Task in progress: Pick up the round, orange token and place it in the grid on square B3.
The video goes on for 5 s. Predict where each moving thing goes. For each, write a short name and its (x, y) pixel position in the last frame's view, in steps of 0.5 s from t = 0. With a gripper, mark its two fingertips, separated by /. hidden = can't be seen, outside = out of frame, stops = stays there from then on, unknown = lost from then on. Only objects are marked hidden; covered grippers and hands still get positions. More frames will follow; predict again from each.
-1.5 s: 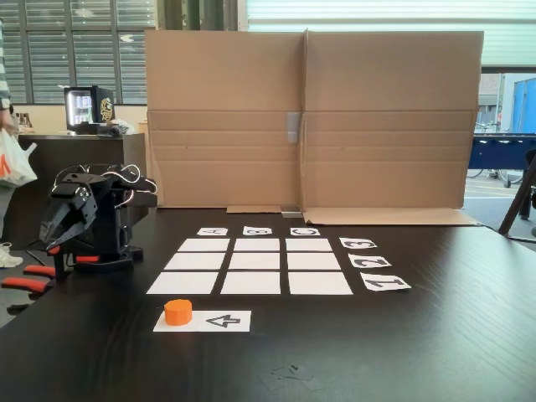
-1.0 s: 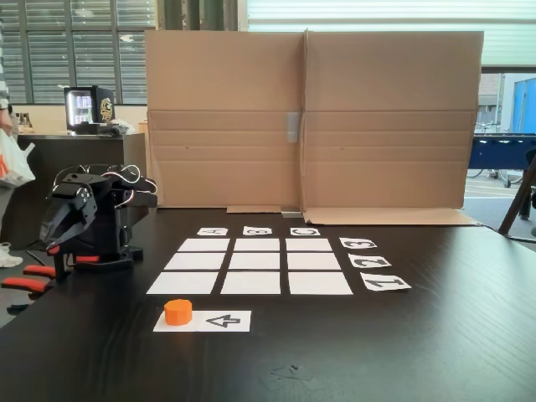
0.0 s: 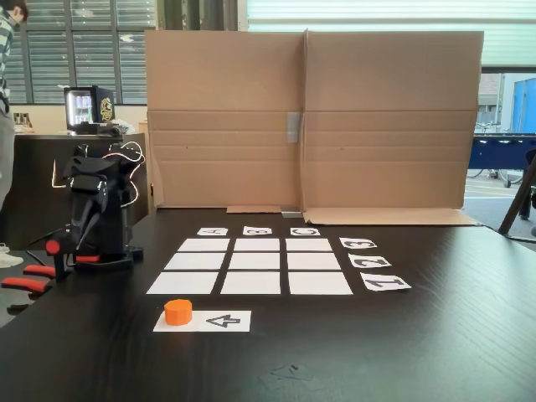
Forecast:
black robot gripper: (74, 250)/(78, 249) (89, 251)/(99, 243) (105, 252)/(120, 238) (129, 258)/(147, 252) (148, 269)/(174, 270) (152, 280)/(197, 275) (157, 291)/(216, 285) (158, 298)/(221, 292) (154, 302)/(218, 293) (155, 306)/(210, 299) (158, 308)/(197, 306)

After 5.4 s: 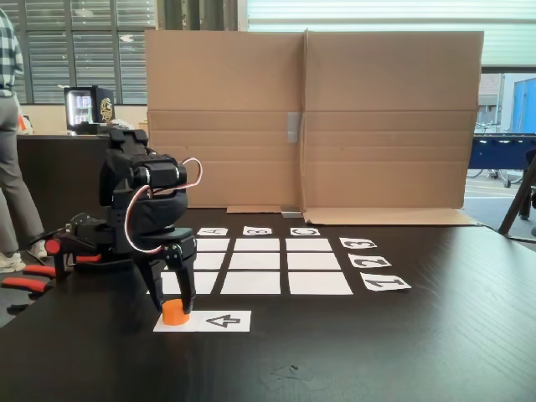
round orange token: (175, 312) (179, 262) (240, 189) (250, 200) (258, 222) (259, 239) stops
black robot gripper: (161, 311)/(188, 312) (163, 261)/(191, 258) (227, 192)/(250, 180) (241, 203)/(260, 194) (250, 224)/(268, 218) (252, 240)/(269, 234) (243, 246)/(274, 224) (245, 228)/(279, 193) (208, 209)/(224, 180) (113, 224)/(113, 208) (43, 246)/(39, 237)

